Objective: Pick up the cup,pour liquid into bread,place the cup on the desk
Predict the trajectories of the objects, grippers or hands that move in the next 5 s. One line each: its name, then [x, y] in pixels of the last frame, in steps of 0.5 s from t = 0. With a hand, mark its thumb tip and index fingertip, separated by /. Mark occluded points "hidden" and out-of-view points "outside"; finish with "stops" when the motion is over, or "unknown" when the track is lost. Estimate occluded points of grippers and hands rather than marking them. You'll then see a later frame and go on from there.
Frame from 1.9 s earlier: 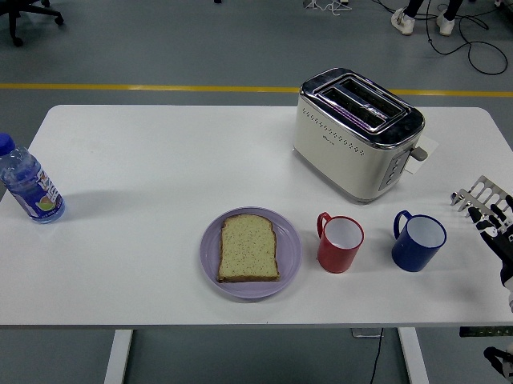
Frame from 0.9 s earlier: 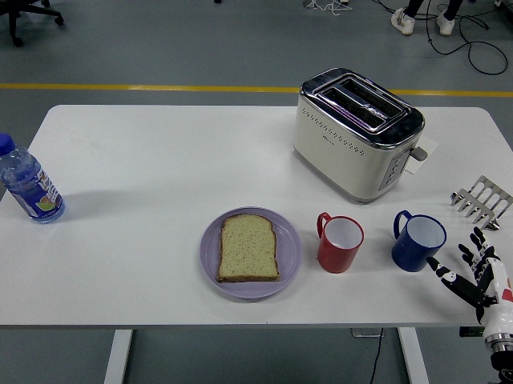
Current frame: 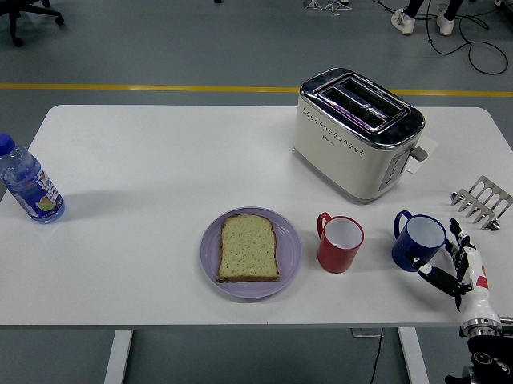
blue mug: [418, 242] [418, 242] [418, 242] [419, 241] [420, 240] [424, 240] [427, 239] [429, 229] [426, 210] [414, 179] [368, 176]
five-fingered robot hand: [408, 256]/[453, 219] [399, 247]/[446, 214] [394, 244]/[442, 211] [392, 240]/[441, 208] [393, 236]/[443, 207] [399, 234]/[446, 209] [406, 231]/[447, 209] [408, 221]/[446, 203] [404, 203]/[447, 188] [387, 176]/[437, 157] [340, 177]/[388, 148]

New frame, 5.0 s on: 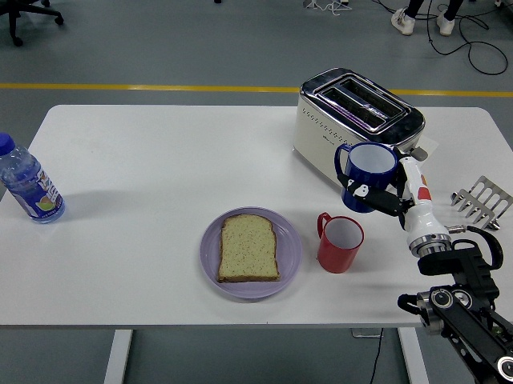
blue mug: [368, 176] [333, 169] [313, 173] [308, 183] [303, 188] [298, 192] [293, 191] [288, 176] [327, 157] [380, 164] [432, 179]
five-fingered robot hand: [340, 177]/[388, 148] [307, 185]/[343, 142] [291, 195]/[311, 146] [292, 209]/[294, 159] [292, 215]/[283, 166] [290, 218]/[274, 172] [283, 217]/[270, 169] [271, 202]/[278, 149] [302, 167]/[339, 125] [352, 168]/[398, 132] [403, 179]/[453, 152]

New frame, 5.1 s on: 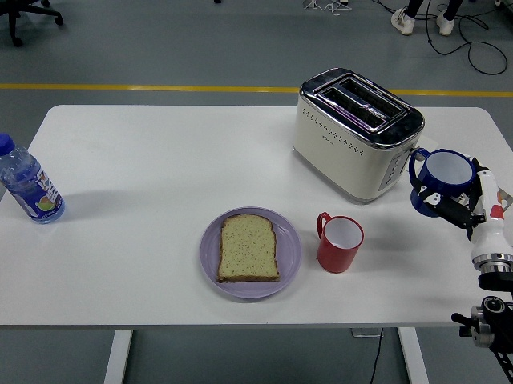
blue mug: [442, 182] [444, 206] [435, 223] [431, 233] [427, 239] [420, 244] stops
five-fingered robot hand: [414, 182]/[463, 156] [417, 206]/[467, 185] [409, 221]/[456, 201] [405, 230]/[451, 211] [402, 235]/[446, 216] [395, 239]/[438, 219] [394, 237]/[426, 207] [399, 233]/[439, 199] [403, 218]/[447, 176] [422, 174]/[475, 136] [477, 178]/[473, 138]

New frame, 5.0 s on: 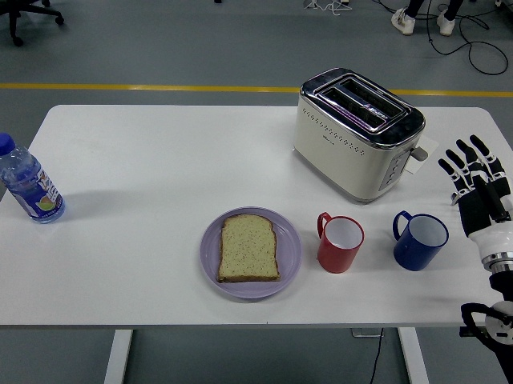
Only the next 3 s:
five-fingered robot hand: [477, 178]/[473, 138] [495, 173]/[485, 155] [505, 172]/[494, 163] [508, 171]/[497, 162] [510, 171]/[499, 162] [506, 171]/[495, 162] [503, 175]/[493, 166]

